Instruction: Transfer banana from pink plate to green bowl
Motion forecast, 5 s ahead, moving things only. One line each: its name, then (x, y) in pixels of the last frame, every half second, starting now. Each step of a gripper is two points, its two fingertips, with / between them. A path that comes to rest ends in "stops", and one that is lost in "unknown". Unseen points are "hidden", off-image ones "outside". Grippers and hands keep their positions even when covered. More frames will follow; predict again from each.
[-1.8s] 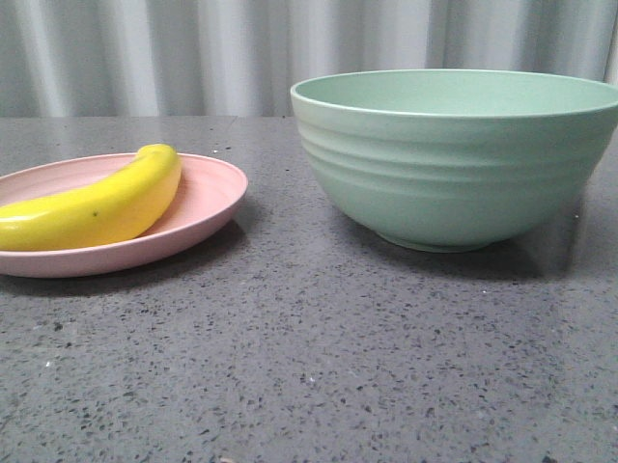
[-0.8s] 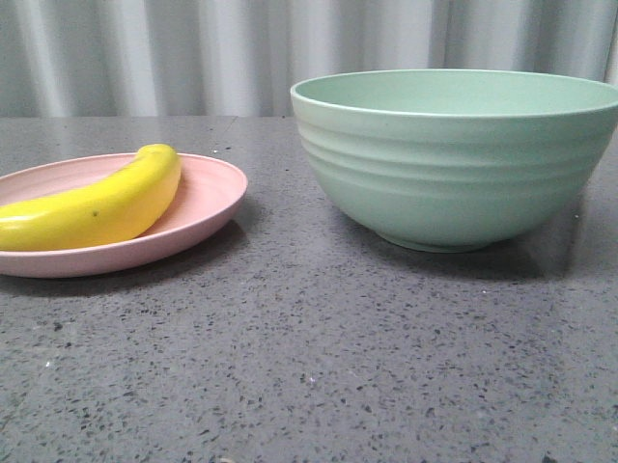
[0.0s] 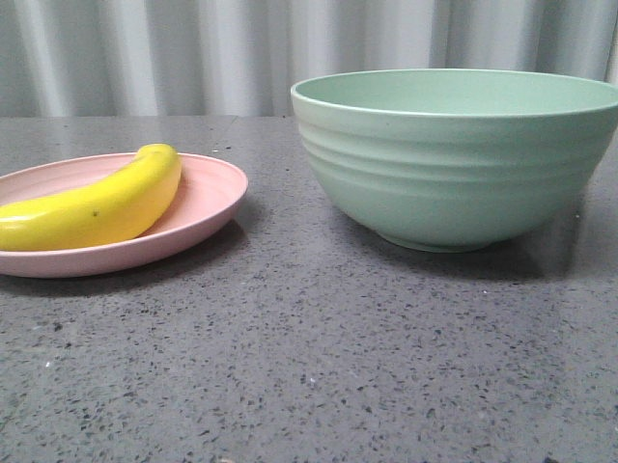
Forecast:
yellow banana: (89, 208) (89, 208) (89, 208) (89, 208) (89, 208) (89, 208) (89, 208) (89, 208) (89, 208) (89, 208) (68, 208)
left gripper: outside outside outside outside outside outside outside (4, 104)/(0, 81) (51, 166)/(26, 139) (99, 239)/(56, 203) (104, 236)/(64, 206)

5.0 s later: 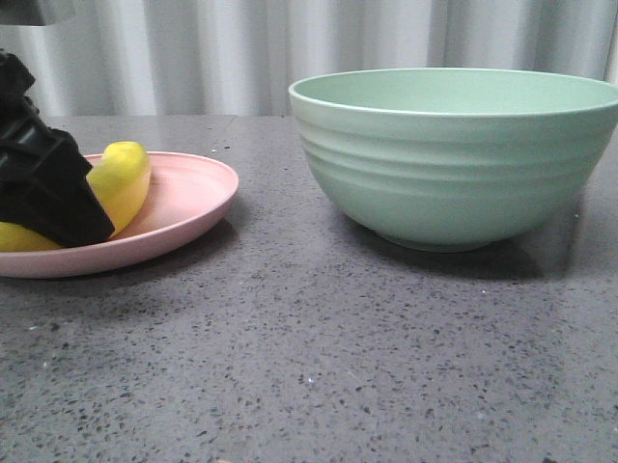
yellow banana: (68, 208) (105, 105) (154, 24) (217, 37) (233, 46) (278, 45) (351, 52) (422, 67) (441, 101) (433, 130) (433, 130)
left gripper: (104, 236)/(64, 206) (169, 134)/(130, 109) (241, 53)/(204, 32) (306, 69)/(266, 45) (318, 79)/(279, 54) outside outside outside outside outside outside

